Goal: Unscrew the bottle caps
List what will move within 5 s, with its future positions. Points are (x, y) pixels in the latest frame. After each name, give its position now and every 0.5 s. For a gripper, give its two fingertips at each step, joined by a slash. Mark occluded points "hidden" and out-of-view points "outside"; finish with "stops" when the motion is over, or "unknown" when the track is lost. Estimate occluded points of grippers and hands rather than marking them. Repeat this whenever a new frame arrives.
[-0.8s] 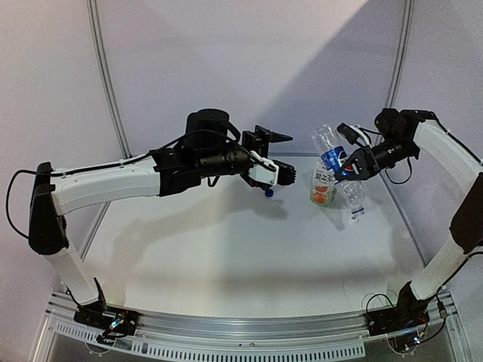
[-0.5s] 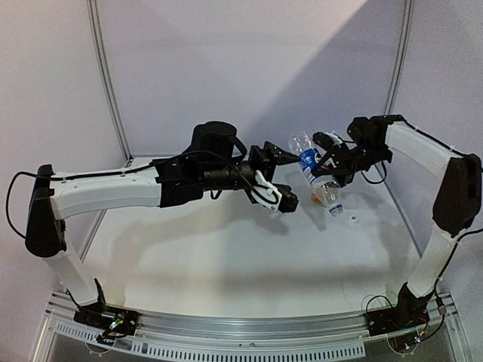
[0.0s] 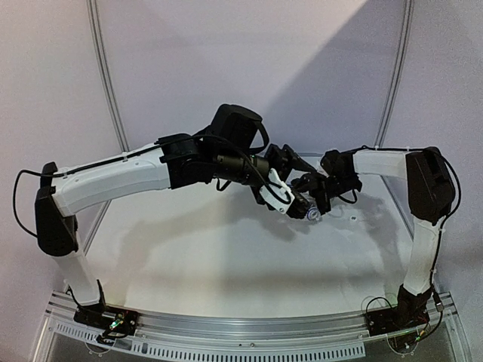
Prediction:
clear bottle with blue label: (295, 198) hidden (293, 206) (294, 208) (293, 209) (275, 207) (260, 202) (264, 199) (271, 198) stops
robot's left gripper: (315, 172)/(298, 199) (317, 199)/(301, 227) (320, 207)/(310, 229) (316, 212)/(310, 226) (315, 210)/(310, 222) (297, 197)/(294, 209) (276, 183)/(276, 195) (268, 159)/(274, 166) (273, 162)/(278, 169) (275, 174)/(279, 182) (273, 174)/(281, 186)
robot's right gripper: (289, 194)/(293, 213) (288, 203)/(294, 222) (288, 206)/(294, 225) (289, 206)/(295, 226) (287, 196)/(296, 229) (290, 186)/(297, 219) (296, 164)/(306, 177) (344, 150)/(364, 140) (371, 151)/(397, 144) stops

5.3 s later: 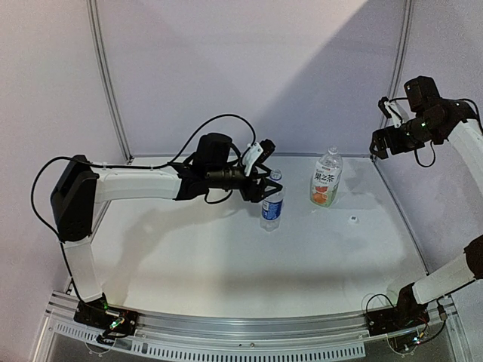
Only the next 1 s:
robot's left gripper: (272, 174)/(281, 188) (269, 174)/(278, 191) (228, 142)/(243, 166)
robot's right gripper: (371, 150)/(398, 143) (372, 148)/(399, 142) (377, 151)/(406, 149)

